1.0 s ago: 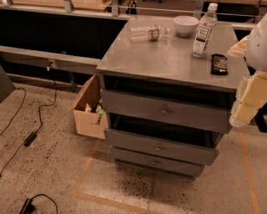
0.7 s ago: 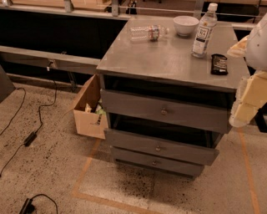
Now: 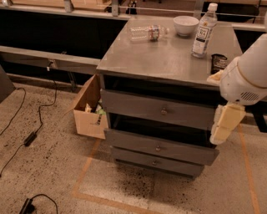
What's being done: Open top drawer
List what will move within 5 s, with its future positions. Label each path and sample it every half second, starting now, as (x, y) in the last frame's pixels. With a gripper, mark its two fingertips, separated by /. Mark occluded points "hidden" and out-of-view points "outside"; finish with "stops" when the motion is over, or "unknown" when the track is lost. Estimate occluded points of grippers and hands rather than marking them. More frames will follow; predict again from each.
grey top drawer: (166, 104) (166, 104) (166, 104) (166, 104) (166, 104) (166, 104) (166, 104) (166, 104) (166, 105) (165, 112) (165, 116)
robot gripper: (207, 80)/(214, 142) (193, 92)/(200, 147) (185, 98)/(189, 148) (184, 97)/(185, 143) (184, 94)/(183, 138) (183, 91)/(181, 134) (182, 93)/(179, 131) (180, 96)/(178, 126) (181, 101)/(179, 117) (181, 111)/(182, 117) (180, 112)/(181, 117)

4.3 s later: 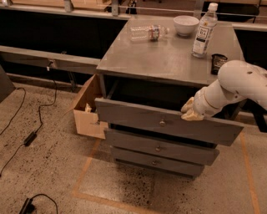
grey top drawer: (165, 111) (165, 115) (165, 118) (164, 120) (164, 120) (164, 120) (164, 121) (164, 125) (163, 130) (162, 136) (162, 139)
robot gripper: (181, 110)/(182, 117) (181, 112)/(181, 117) (180, 113)/(180, 117) (178, 116)/(179, 119) (175, 119)/(177, 122) (173, 123)/(174, 125) (171, 126)/(174, 128) (173, 130)/(175, 133) (175, 138)/(176, 141) (177, 150)/(179, 152) (179, 154)/(181, 157)

